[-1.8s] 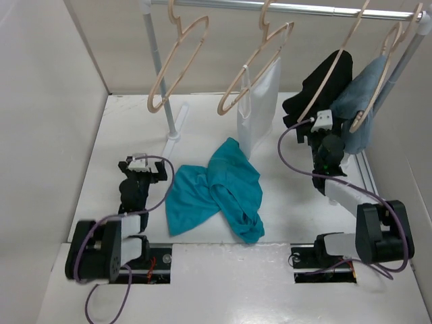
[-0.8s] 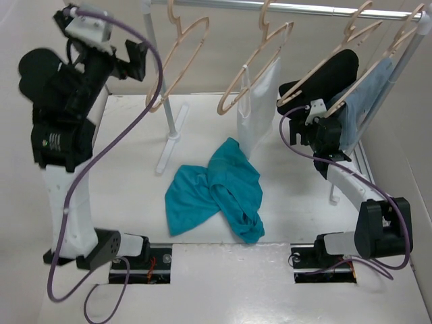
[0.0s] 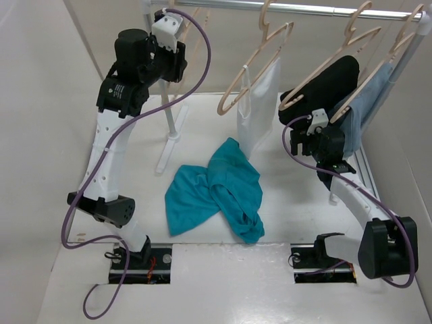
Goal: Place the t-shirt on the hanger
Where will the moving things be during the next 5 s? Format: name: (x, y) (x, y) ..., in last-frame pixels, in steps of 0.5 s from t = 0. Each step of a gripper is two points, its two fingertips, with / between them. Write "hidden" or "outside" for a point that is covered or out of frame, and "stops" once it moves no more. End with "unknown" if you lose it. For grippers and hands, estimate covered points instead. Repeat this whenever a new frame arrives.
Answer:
beige hanger: (185, 54) (177, 55) (169, 57) (158, 114) (168, 140) (175, 146) (177, 146) (177, 146) (177, 147) (182, 148) (190, 149)
robot's left gripper: (176, 57)/(186, 62) (175, 61)/(177, 62) (161, 61)/(164, 62) (151, 129)/(154, 130) (158, 158)/(160, 159) (165, 163)/(167, 164) (167, 160)/(169, 161) (167, 159)/(169, 160) (167, 160)/(169, 161) (166, 159)/(179, 166) (163, 162)/(175, 172)
robot's right gripper: (291, 140)/(313, 135) (290, 142)/(313, 136) (277, 146)/(299, 137) (257, 160)/(279, 148) (235, 170)/(260, 157) (199, 178)/(221, 162) (176, 147)/(201, 140) (163, 146)/(186, 142) (161, 145)/(179, 145) (164, 146)/(166, 146) (184, 160)/(187, 159)

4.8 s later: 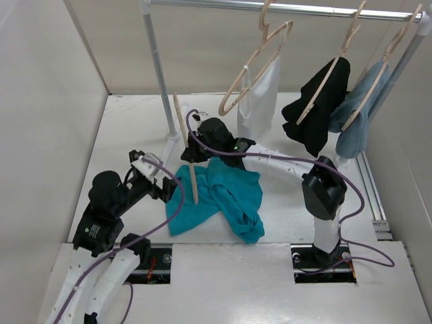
beige hanger: (186, 148) (197, 156) (207, 179) (211, 185) (212, 187) (215, 186) (216, 188) (215, 186) (220, 187) (251, 188) (269, 197)
robot's left gripper: (162, 160)/(181, 176) (165, 153)/(184, 174) (187, 148)/(189, 177) (194, 178)/(194, 180) (197, 179)/(197, 182) (201, 183)/(201, 185) (202, 186)/(201, 189) (203, 183)/(202, 186) (204, 167)/(205, 188) (202, 162)/(206, 174) (211, 174)/(219, 192)
robot's right gripper: (181, 157)/(183, 157) (197, 177)/(198, 175) (207, 189)/(208, 187) (210, 193)/(211, 191) (212, 189)/(214, 183) (210, 187)/(213, 176) (217, 192)/(224, 168) (217, 193)/(220, 174) (217, 191)/(219, 181) (240, 195)/(244, 186) (255, 202)/(260, 194)

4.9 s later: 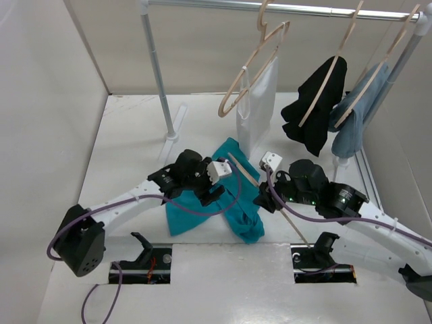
beige hanger: (267, 196) (276, 200) (273, 205) (271, 208) (268, 207) (263, 200) (243, 186) (231, 180) (225, 179) stops
teal t-shirt: (216, 192) (216, 192) (216, 192) (215, 192) (215, 194) (215, 194) (211, 190) (203, 179) (201, 180) stops
robot's left gripper: (211, 179)/(219, 197) (213, 179)/(217, 185) (215, 177)/(218, 181) (216, 179)/(217, 181) (223, 171)/(224, 173) (223, 174)/(223, 175) (229, 176)/(230, 178) (224, 175)/(228, 188) (204, 162)/(210, 186) (201, 161)/(205, 189) (207, 168)/(204, 192)
robot's right gripper: (252, 201)/(258, 193) (261, 203)/(266, 194) (259, 214)/(263, 205) (259, 221)/(262, 212) (257, 219)/(261, 211) (257, 210)/(263, 203) (239, 196)/(245, 188) (229, 192)/(233, 183) (225, 195)/(228, 185) stops

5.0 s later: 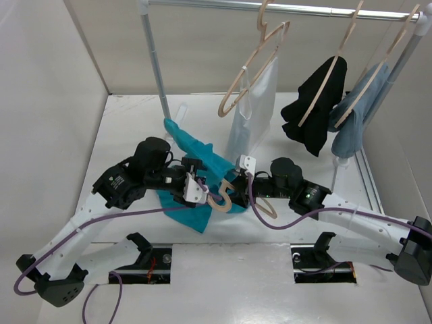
beige hanger: (223, 178) (220, 185) (221, 179) (217, 184) (223, 185) (231, 185) (235, 185) (238, 184) (240, 185) (238, 184) (229, 177)
teal t-shirt: (198, 178) (198, 182) (197, 179) (196, 182) (197, 184) (199, 185) (199, 186) (200, 185) (200, 184) (200, 185) (202, 190)
robot's left gripper: (207, 171)/(203, 193) (206, 182)/(199, 204) (204, 174)/(201, 194) (202, 178)/(193, 207) (196, 164)/(193, 195) (195, 153)/(196, 182) (198, 152)/(199, 181) (187, 140)/(192, 167) (211, 144)/(206, 174) (220, 158)/(216, 174) (216, 167)/(215, 170)
robot's right gripper: (223, 197)/(226, 187) (224, 199)/(226, 189) (222, 199)/(224, 189) (223, 200)/(225, 190) (227, 199)/(229, 190) (233, 199)/(235, 189) (233, 197)/(235, 187) (235, 196)/(238, 186) (237, 197)/(239, 187) (236, 197)/(239, 187) (238, 194)/(242, 183)

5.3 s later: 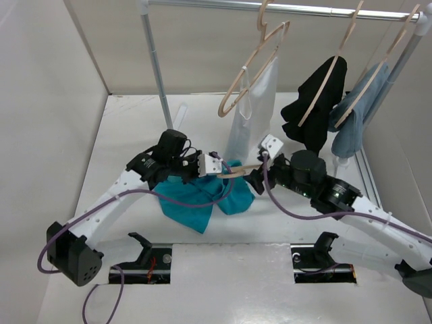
beige hanger: (223, 173) (224, 163) (224, 159) (221, 162) (216, 165) (218, 165) (214, 160) (214, 176) (213, 174) (218, 176) (222, 178)
teal t-shirt: (203, 193) (202, 193) (201, 193) (201, 193) (199, 193) (198, 193) (196, 192) (202, 197) (208, 196) (210, 196) (215, 197)
robot's left gripper: (207, 171)/(207, 174) (200, 172)/(201, 174) (202, 173)/(203, 175) (203, 173)/(204, 176) (202, 176)/(203, 178) (204, 172)/(205, 174) (191, 162)/(193, 164) (192, 180)/(192, 182) (187, 177)/(188, 179) (201, 178)/(201, 180) (203, 175)/(203, 177)
robot's right gripper: (243, 176)/(256, 158) (250, 169)/(257, 166) (217, 182)/(231, 177) (220, 186)/(229, 185) (215, 188)/(227, 187) (226, 192)/(226, 192) (251, 201)/(251, 201) (271, 188)/(271, 188) (279, 170)/(279, 170) (252, 172)/(252, 172) (252, 169)/(264, 154)

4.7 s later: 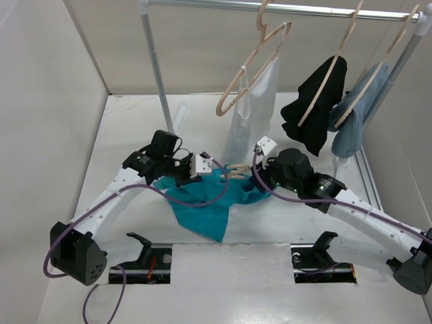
beige hanger: (221, 178) (223, 178) (225, 178) (224, 177) (227, 177) (211, 175) (192, 156) (184, 135) (168, 119) (167, 123) (167, 126)
teal t-shirt: (211, 196) (218, 198) (222, 198) (224, 196) (226, 196) (216, 200) (193, 181) (181, 157) (169, 141) (165, 141) (165, 144)
robot's left gripper: (202, 177)/(202, 180) (204, 176)/(204, 179) (206, 178)/(206, 181) (200, 164)/(200, 167) (187, 140)/(192, 160) (164, 130)/(185, 156) (145, 145)/(170, 162) (132, 154)/(161, 172) (150, 158)/(172, 180) (147, 152)/(171, 171) (149, 155)/(169, 176)
robot's right gripper: (248, 179)/(257, 171) (251, 178)/(256, 165) (244, 178)/(249, 166) (242, 173)/(242, 172) (252, 178)/(252, 177) (228, 179)/(228, 178) (207, 158)/(208, 157) (194, 141)/(195, 141) (170, 123)/(171, 123) (169, 125)/(169, 125) (163, 132)/(164, 132)

